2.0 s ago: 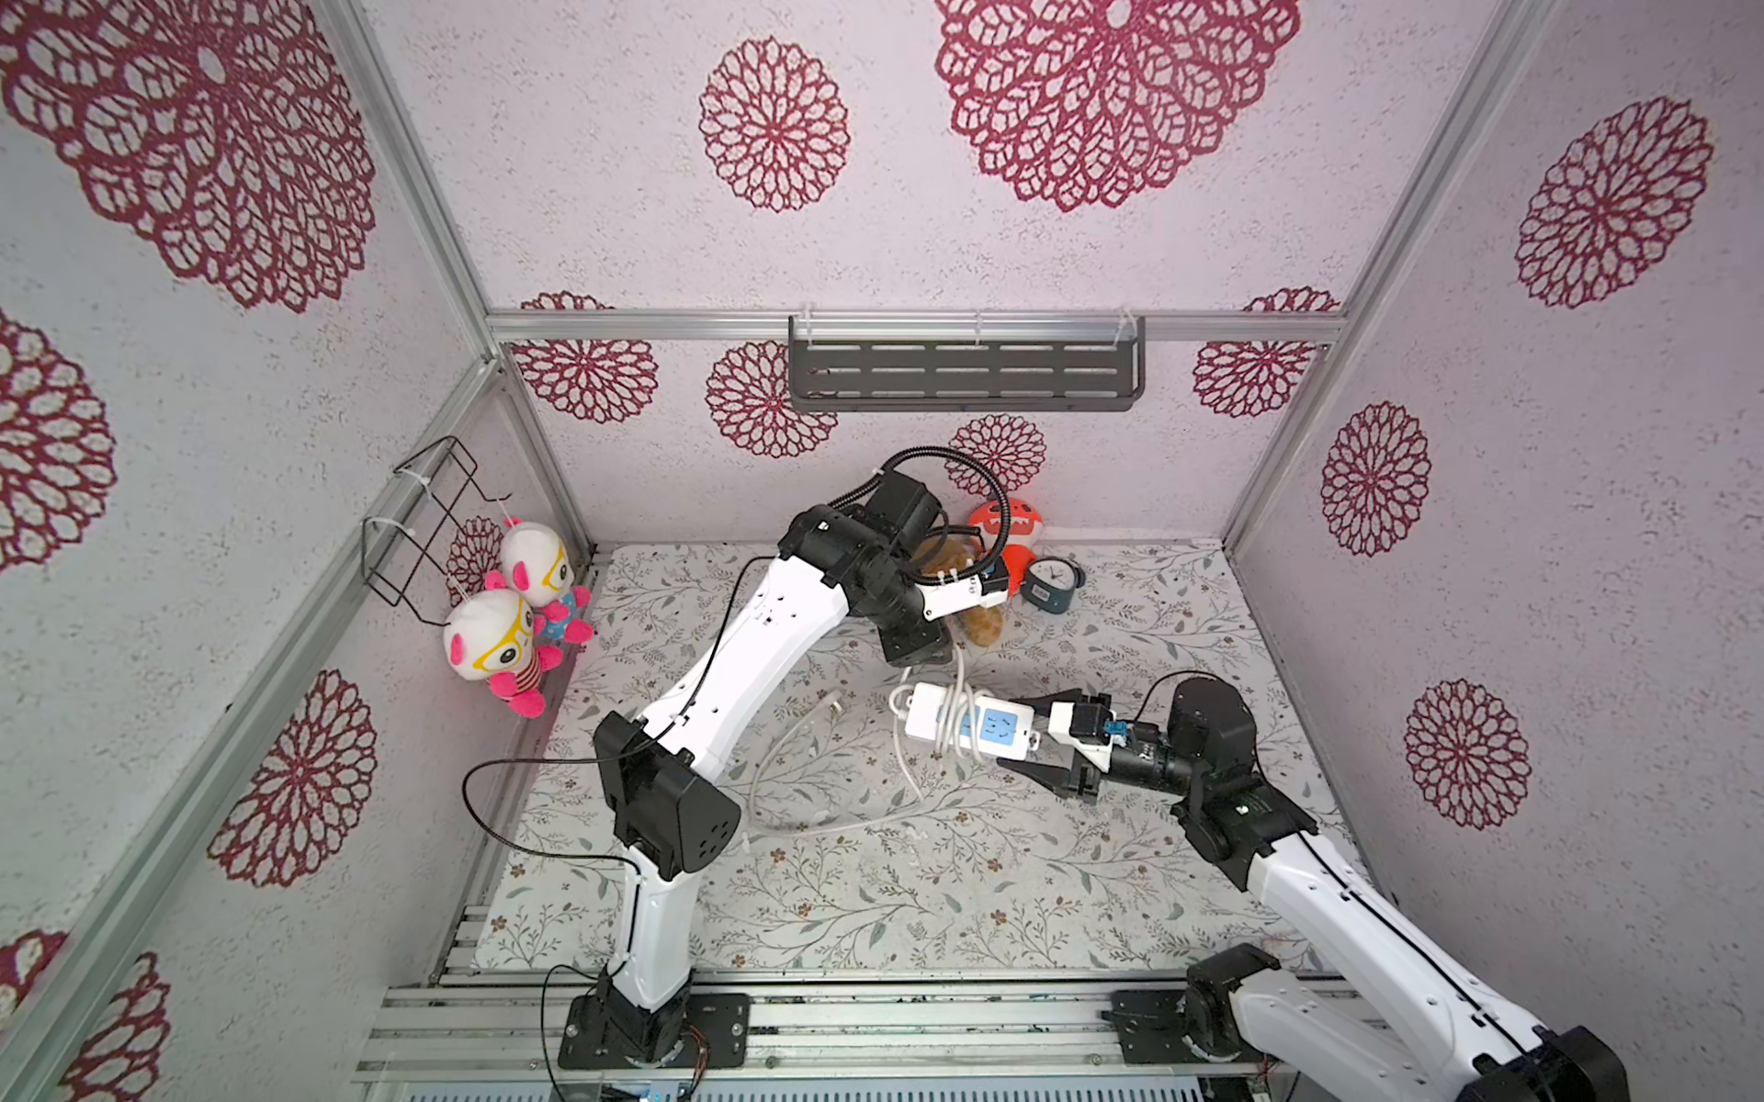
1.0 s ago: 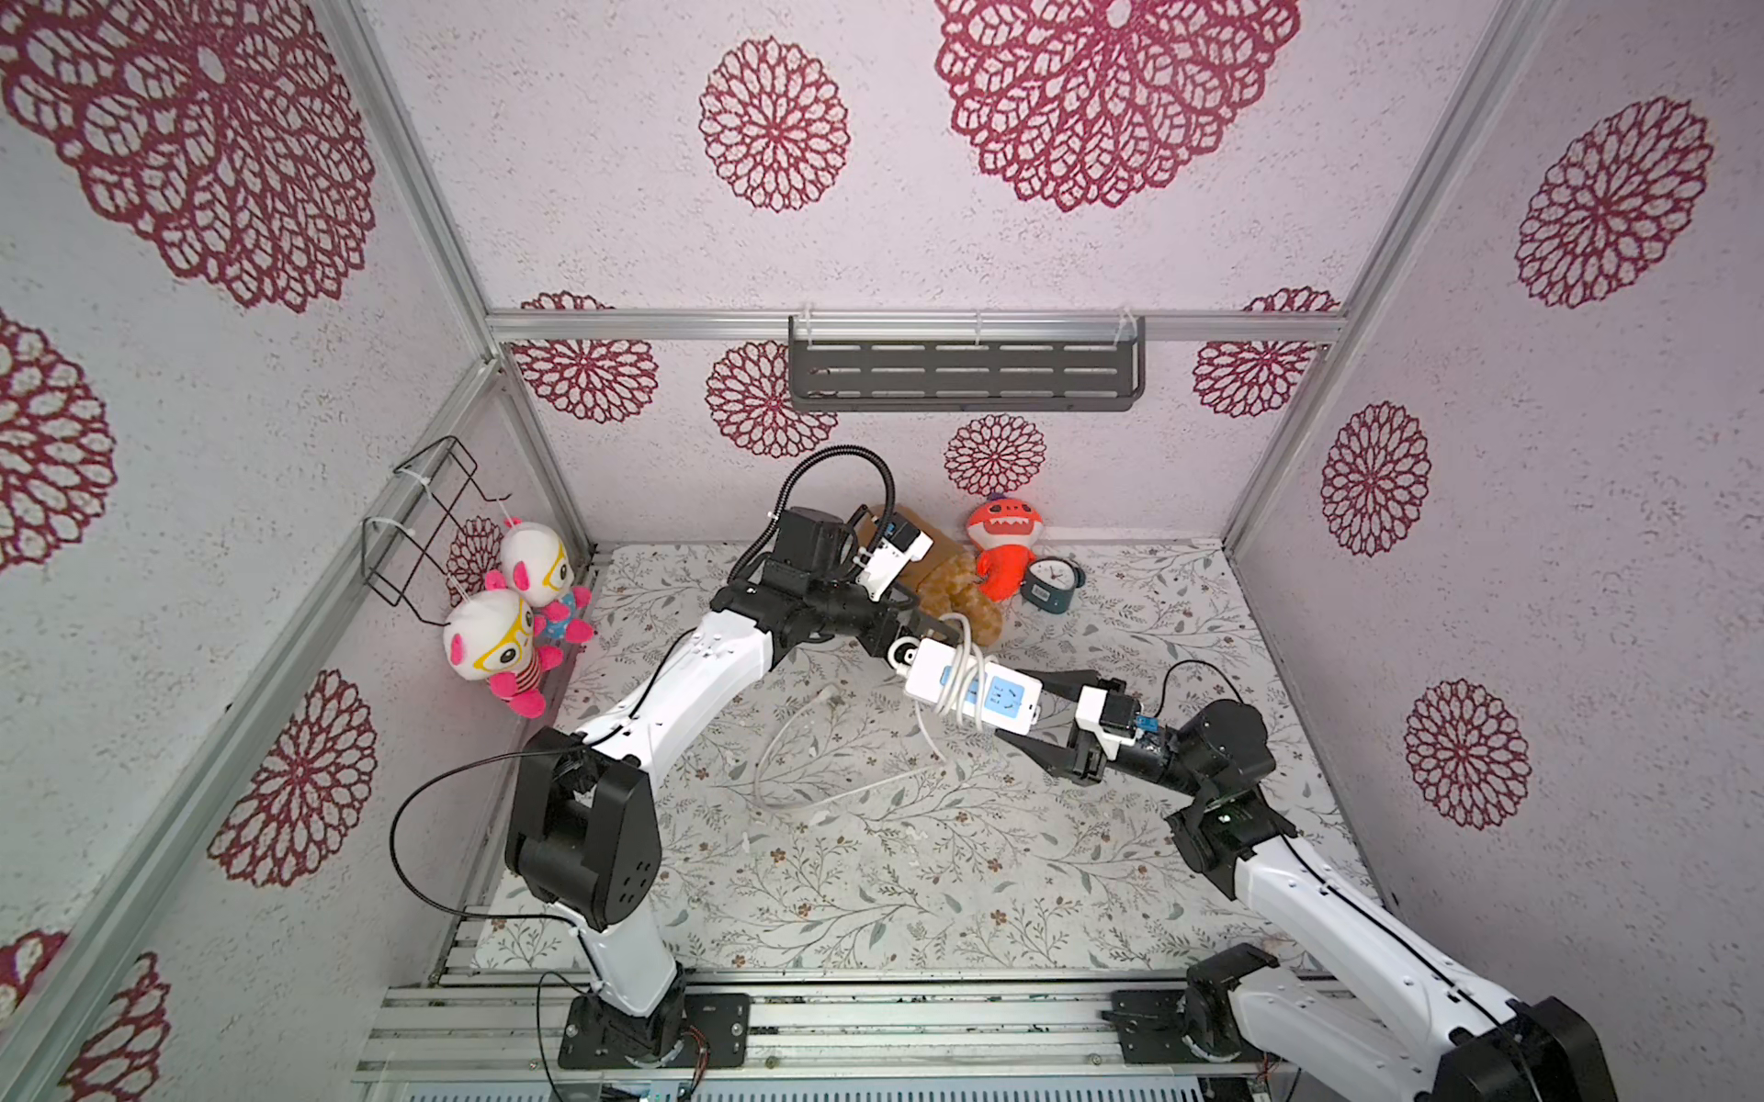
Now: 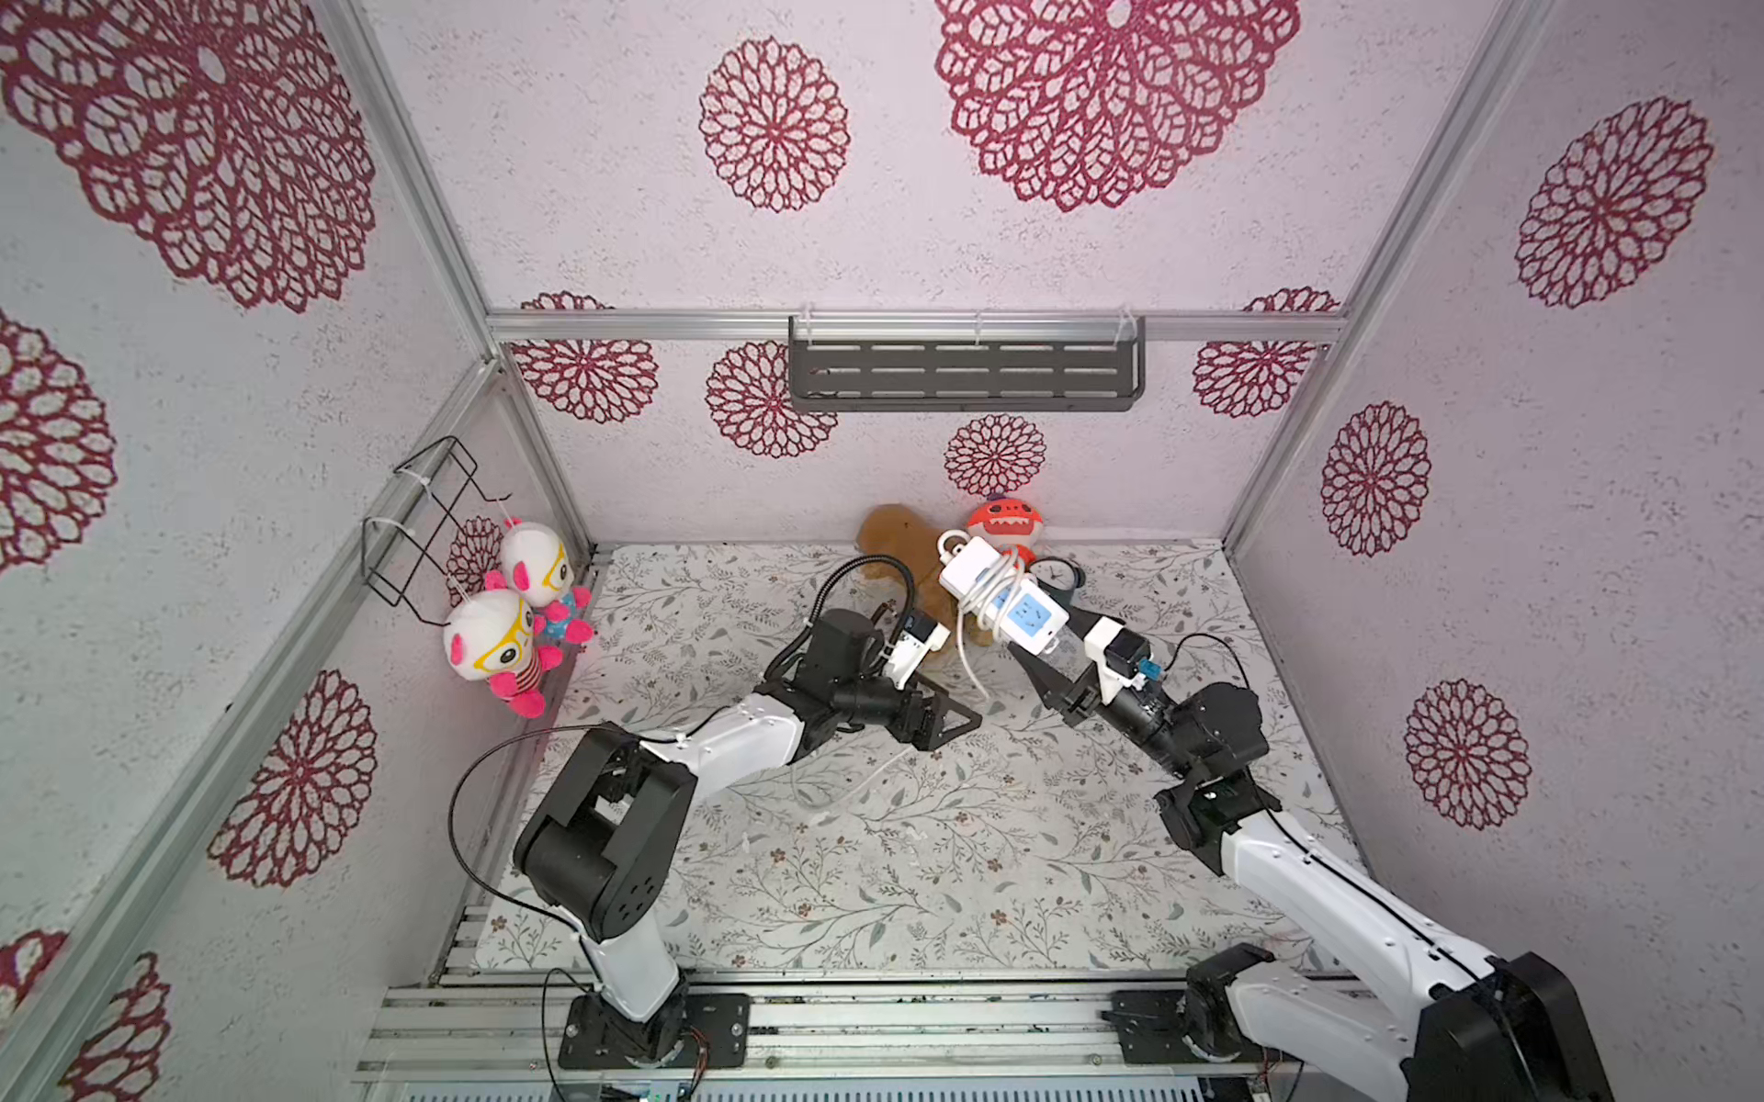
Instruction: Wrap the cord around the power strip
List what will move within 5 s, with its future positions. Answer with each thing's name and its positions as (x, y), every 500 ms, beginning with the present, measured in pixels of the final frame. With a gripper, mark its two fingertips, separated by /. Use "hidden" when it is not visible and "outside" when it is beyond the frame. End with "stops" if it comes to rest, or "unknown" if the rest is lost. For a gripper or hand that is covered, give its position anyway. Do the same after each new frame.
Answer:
white power strip: (1006, 598) (1035, 566) (1117, 561) (1096, 619) (1055, 671) (1019, 708) (981, 744) (987, 721) (1003, 689) (1026, 641) (1047, 614)
white cord: (978, 620) (1004, 609) (1067, 635) (1053, 657) (1019, 679) (991, 686) (965, 680) (963, 661) (970, 661) (995, 634) (1021, 612)
robot's left gripper: (948, 697)/(979, 722) (959, 733)/(981, 748) (979, 751)/(982, 754) (1003, 732)/(1005, 738) (1017, 684)/(1018, 690) (1033, 641)/(1034, 648) (964, 571)/(966, 577) (944, 553)/(946, 557) (960, 602)/(963, 605) (981, 627)/(986, 633) (1000, 706)/(1006, 711)
robot's right gripper: (1013, 641)/(1048, 602) (1029, 610)/(1070, 577) (1112, 594)/(1159, 578) (1099, 640)/(1140, 620) (1062, 698)/(1092, 669) (1014, 765)/(1029, 724) (1004, 784)/(1016, 735) (1007, 762)/(1020, 712) (1020, 734)/(1040, 686) (1033, 685)/(1067, 644) (1043, 660)/(1083, 630)

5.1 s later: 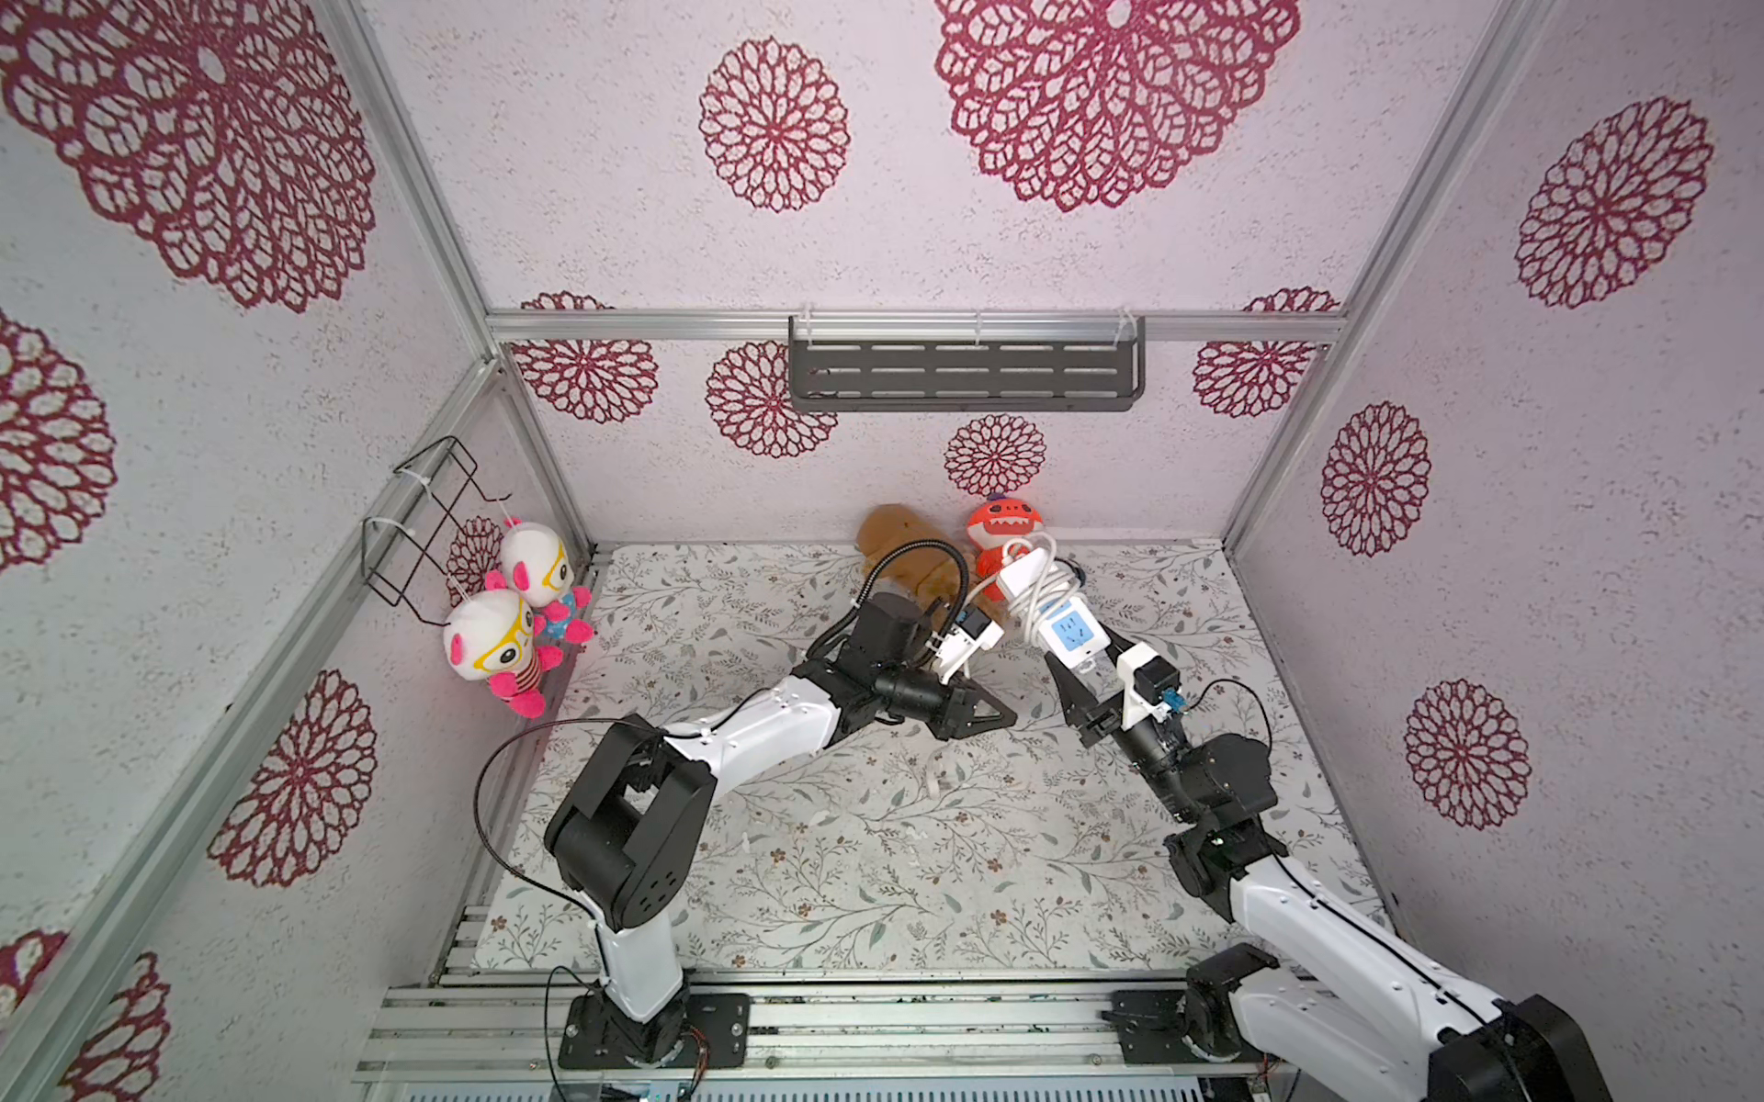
white power strip: (1053, 609) (1058, 600) (1072, 591) (1093, 582) (1083, 612) (1047, 670) (992, 725) (974, 734) (974, 724) (976, 710) (980, 676)
white cord: (1028, 606) (1039, 590) (1050, 589) (1065, 601) (1056, 624) (1020, 674) (978, 722) (967, 725) (970, 717) (971, 709) (972, 676)
robot's left gripper: (1012, 719)/(1016, 722) (1023, 719)/(1025, 721) (999, 707)/(1001, 708) (1018, 769)/(1020, 770) (988, 753)/(990, 756) (1018, 750)/(1019, 754) (997, 692)/(997, 697) (965, 664)/(966, 671) (974, 666)/(978, 679) (986, 672)/(1002, 697) (1011, 687)/(1025, 705)
robot's right gripper: (1050, 652)/(1093, 625) (1072, 639)/(1112, 615) (1074, 638)/(1101, 611) (1090, 624)/(1128, 602) (1088, 645)/(1132, 622) (1050, 689)/(1081, 655) (1011, 757)/(1023, 712) (997, 780)/(1004, 728) (1003, 767)/(1011, 712) (1004, 754)/(1014, 697) (1002, 721)/(1018, 665)

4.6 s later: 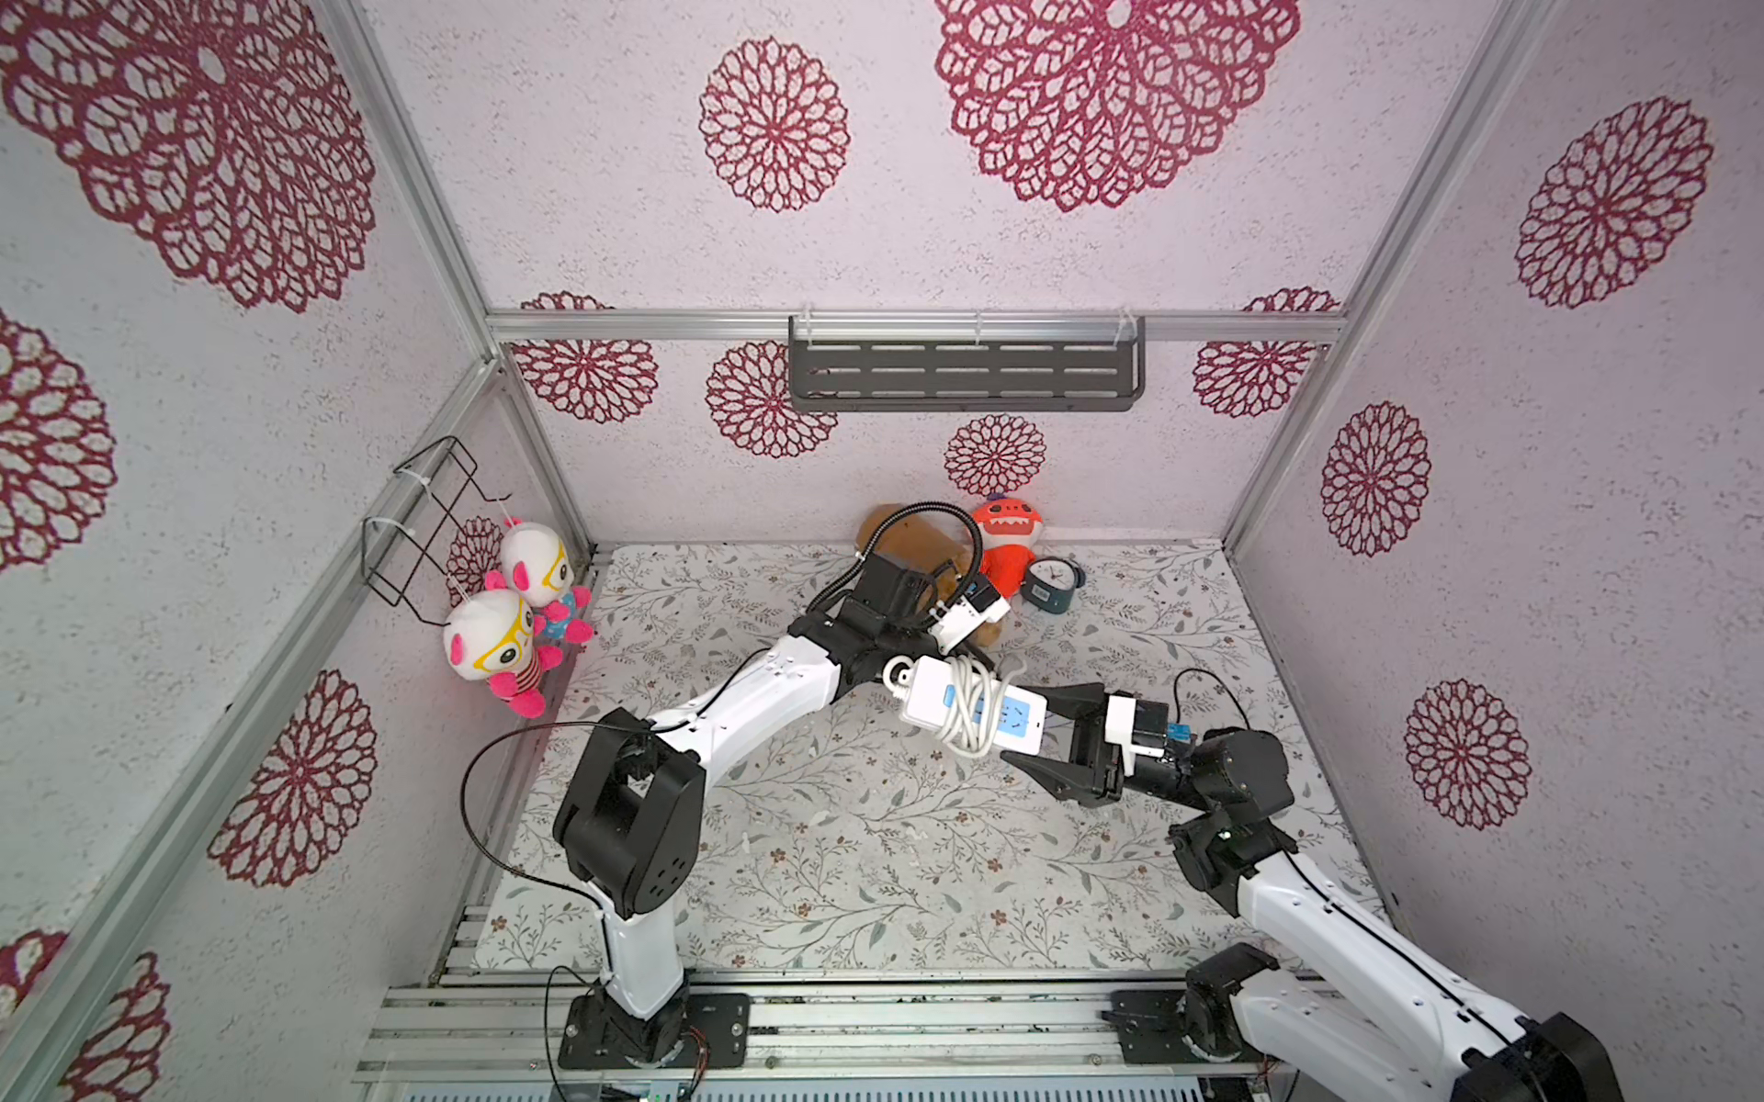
white power strip: (976, 708) (980, 671) (1031, 628) (1055, 633) (1056, 653) (1017, 698) (983, 734) (965, 754) (951, 763) stops
white cord: (970, 708) (972, 671) (1017, 628) (1040, 630) (1040, 649) (1003, 696) (975, 733) (960, 753) (948, 760) stops
robot's left gripper: (993, 668)/(1009, 693) (1010, 696)/(1022, 711) (1001, 737)/(1003, 740) (1022, 761)/(1025, 765) (972, 731)/(974, 736) (959, 702)/(960, 708) (952, 704)/(952, 710) (970, 690)/(970, 701) (979, 672)/(978, 700) (957, 694)/(960, 720) (957, 695)/(962, 719)
robot's right gripper: (1003, 750)/(1014, 693) (1002, 715)/(1020, 661) (1038, 674)/(1076, 635) (1070, 659)/(1114, 633) (1064, 685)/(1102, 656) (1027, 727)/(1053, 690) (1002, 773)/(1015, 732) (991, 790)/(999, 743) (979, 797)/(981, 746) stops

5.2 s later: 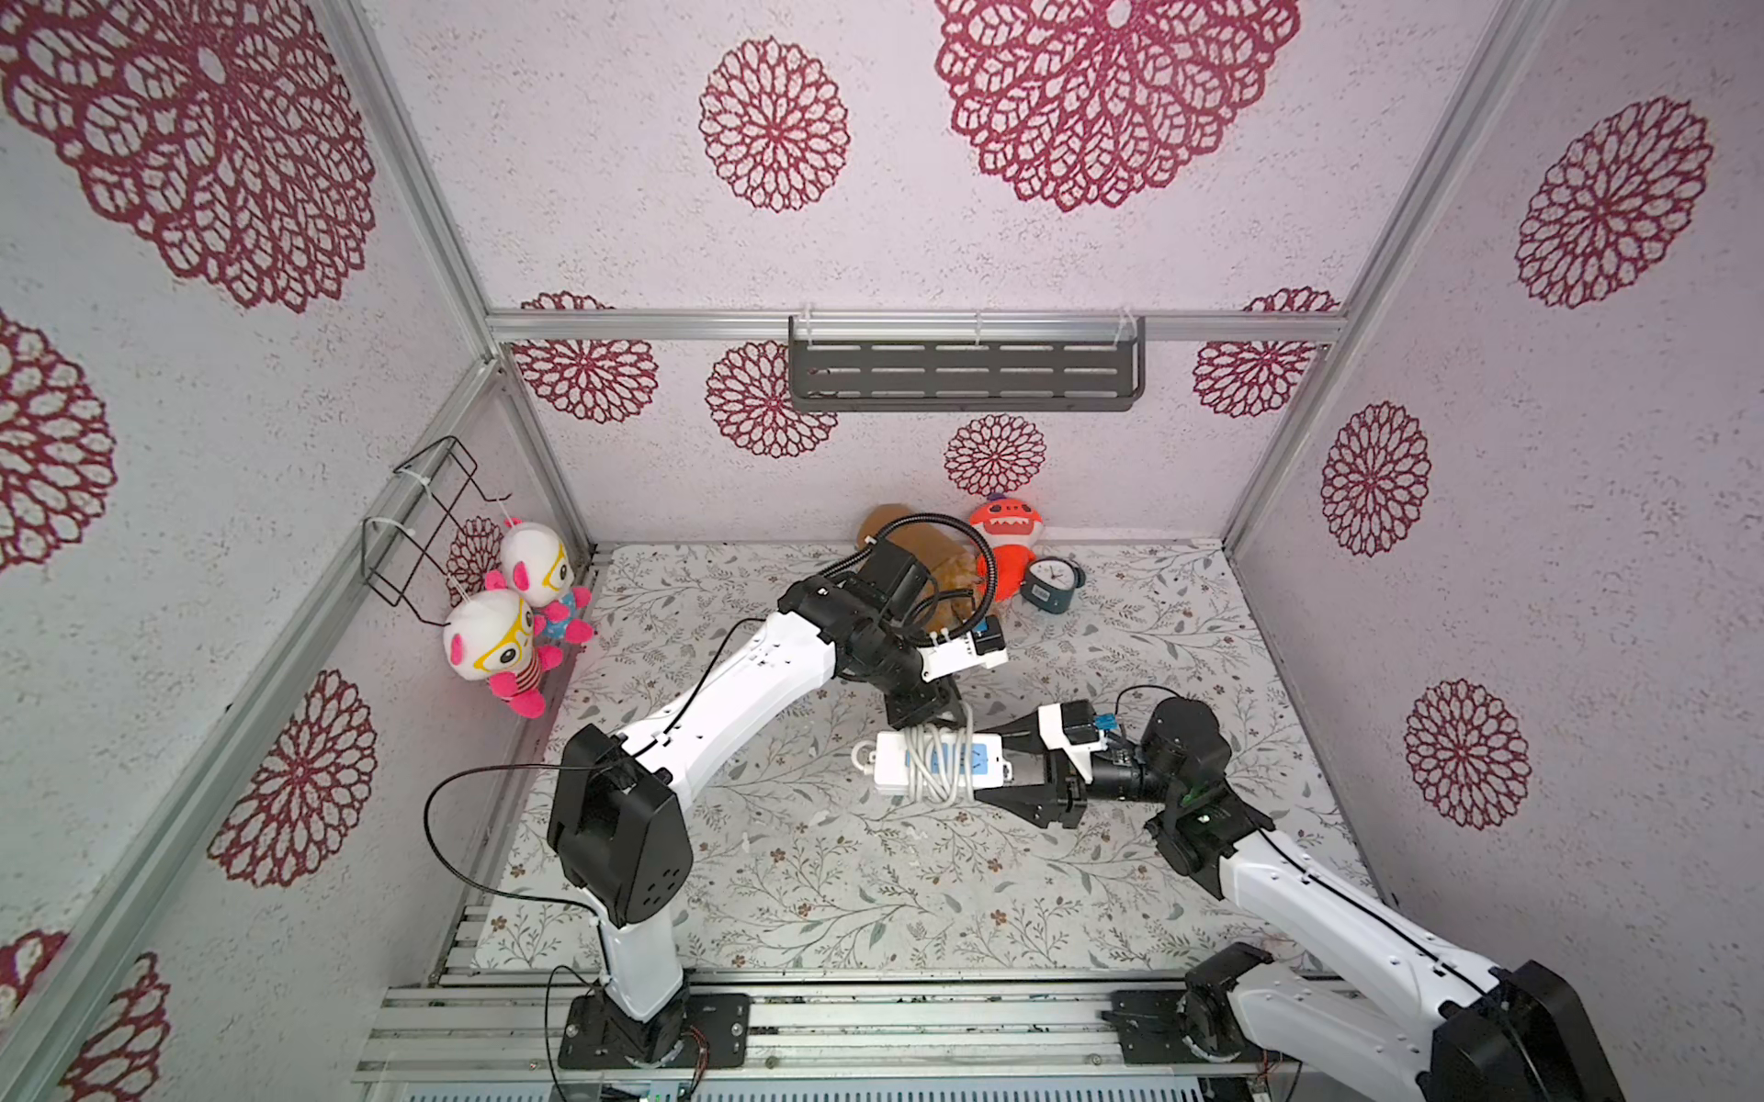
white power strip: (940, 760) (940, 753) (940, 741) (940, 727) (942, 712) (944, 697) (935, 731) (916, 776) (895, 790) (883, 793) (880, 797)
white cord: (940, 758) (937, 749) (937, 736) (937, 722) (940, 709) (942, 697) (933, 731) (910, 776) (887, 790) (876, 793) (874, 797)
robot's left gripper: (957, 702)/(963, 725) (954, 700)/(961, 722) (943, 686)/(953, 712) (933, 678)/(950, 707) (906, 674)/(930, 701) (874, 687)/(910, 714) (793, 667)/(843, 678) (765, 685)/(817, 688) (764, 700)/(815, 700) (766, 713)/(817, 715) (802, 723)/(848, 730)
robot's right gripper: (975, 792)/(974, 740) (975, 784)/(972, 731) (975, 771)/(972, 715) (976, 761)/(977, 706) (973, 738)/(979, 688) (972, 722)/(982, 676) (964, 769)/(976, 727) (934, 807)/(947, 764) (912, 820)/(926, 778) (900, 827)/(914, 785) (898, 825)/(912, 784)

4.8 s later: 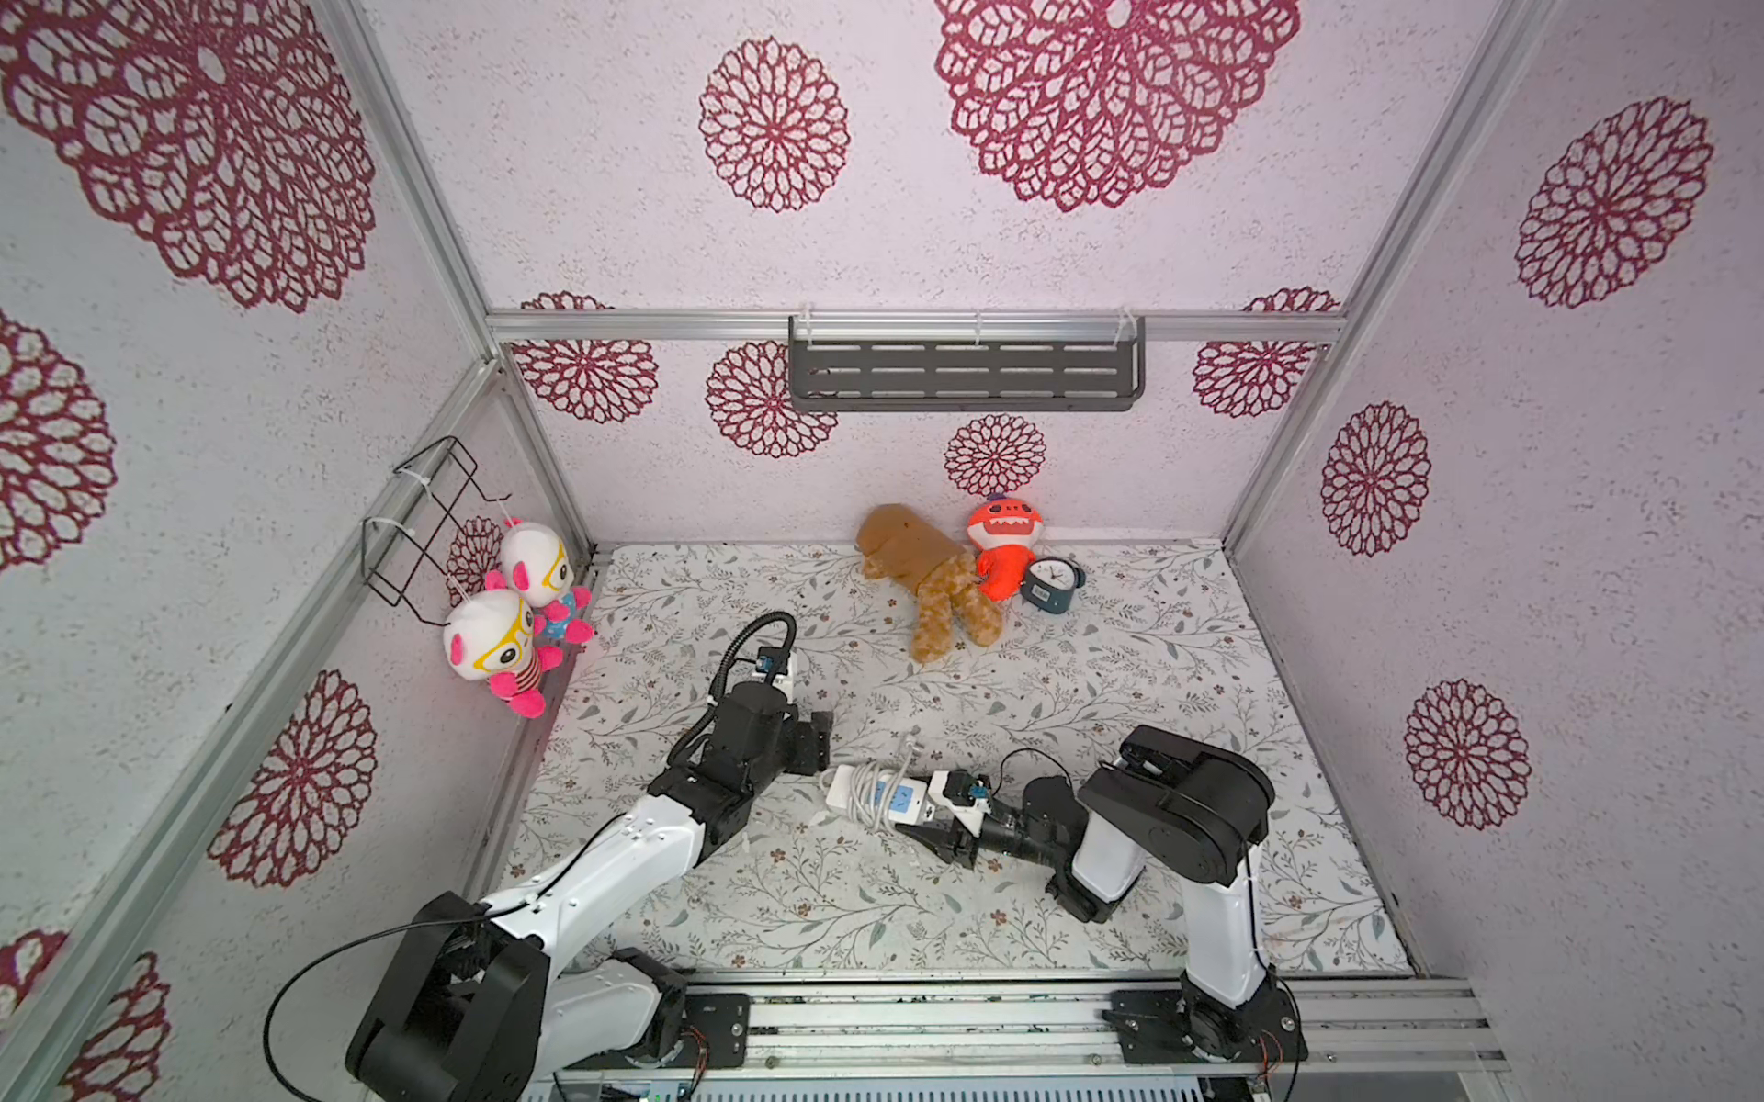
robot's left gripper: (781, 714)/(830, 718) (817, 744)/(860, 753) (805, 750)/(849, 754) (828, 790)/(870, 795) (842, 780)/(884, 790) stops
robot's right gripper: (897, 825)/(911, 784) (904, 835)/(925, 783) (927, 832)/(962, 776) (922, 719)/(958, 691) (920, 745)/(951, 723) (926, 740)/(959, 714) (905, 726)/(937, 692) (915, 750)/(945, 711) (881, 714)/(910, 672) (896, 746)/(925, 709) (913, 758)/(952, 726)

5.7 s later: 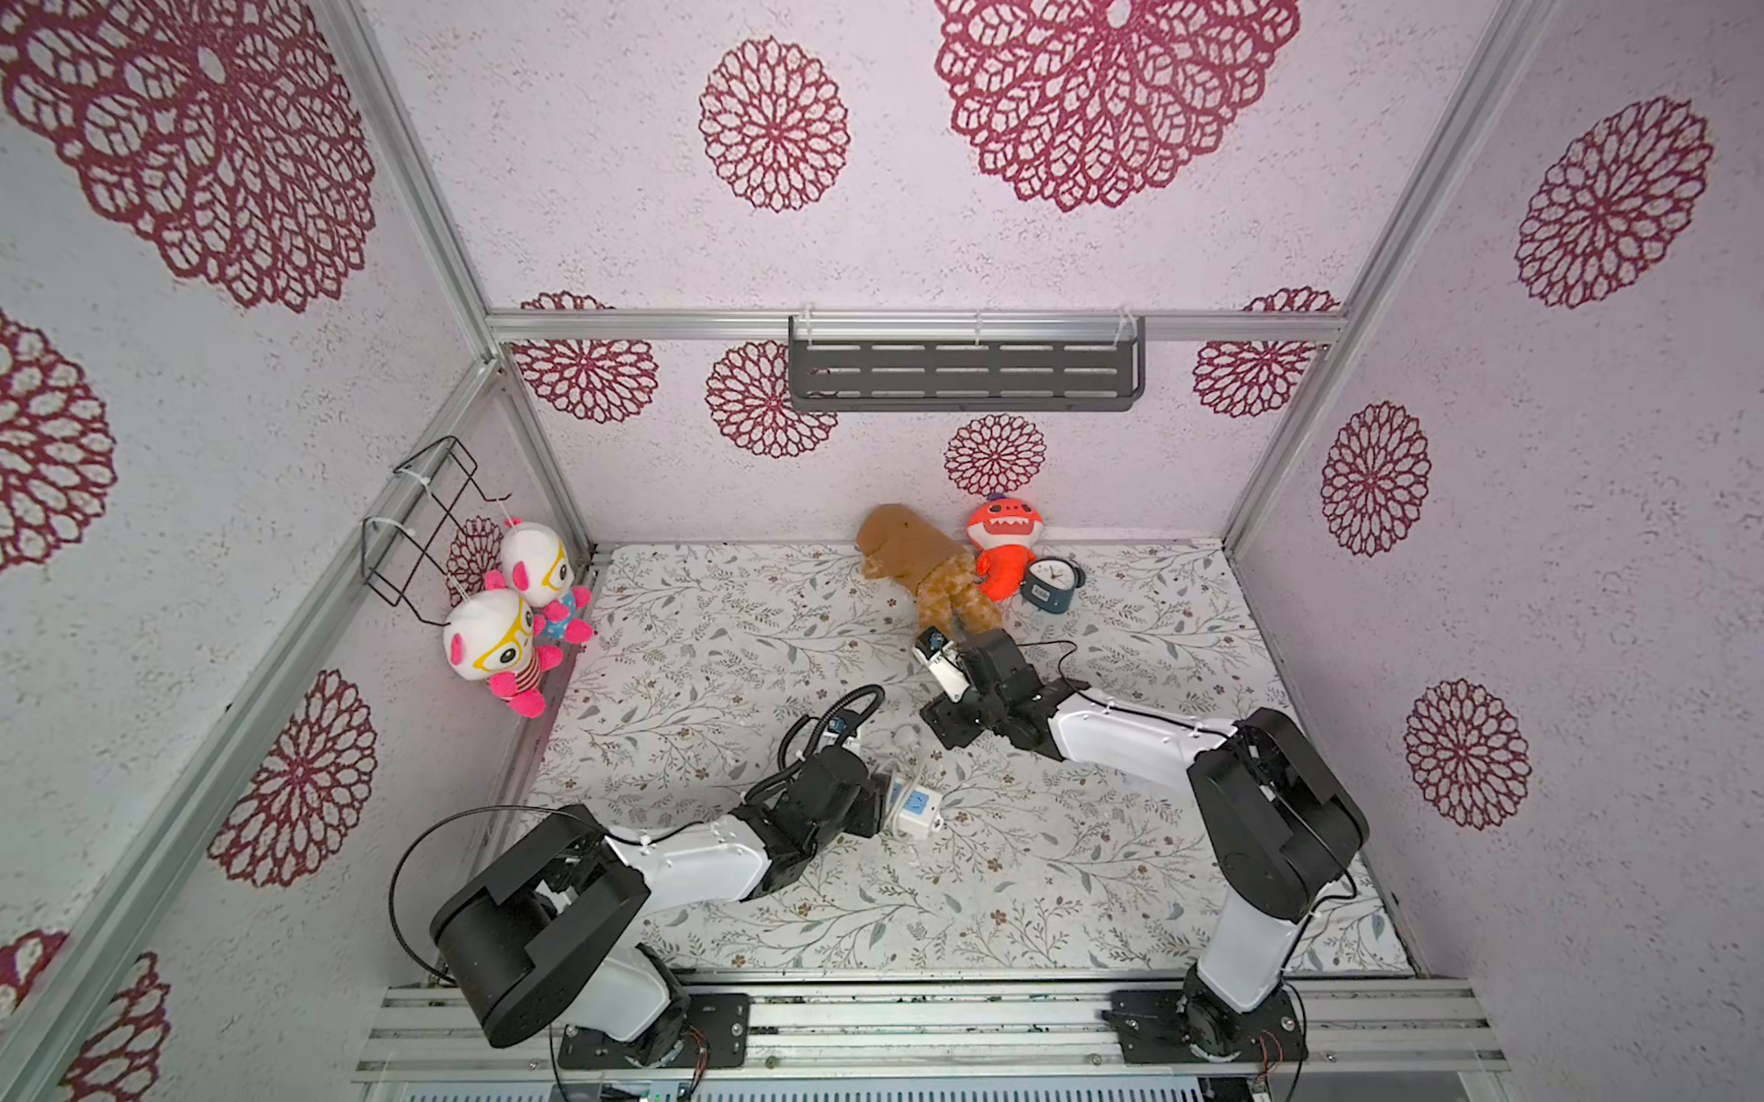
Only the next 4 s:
robot's right gripper: (922, 715)/(958, 684) (917, 750)/(948, 718) (927, 748)/(956, 712) (914, 707)/(945, 671) (913, 742)/(942, 706) (918, 741)/(948, 703) (903, 748)/(933, 708) (904, 764)/(938, 730) (904, 765)/(942, 729)

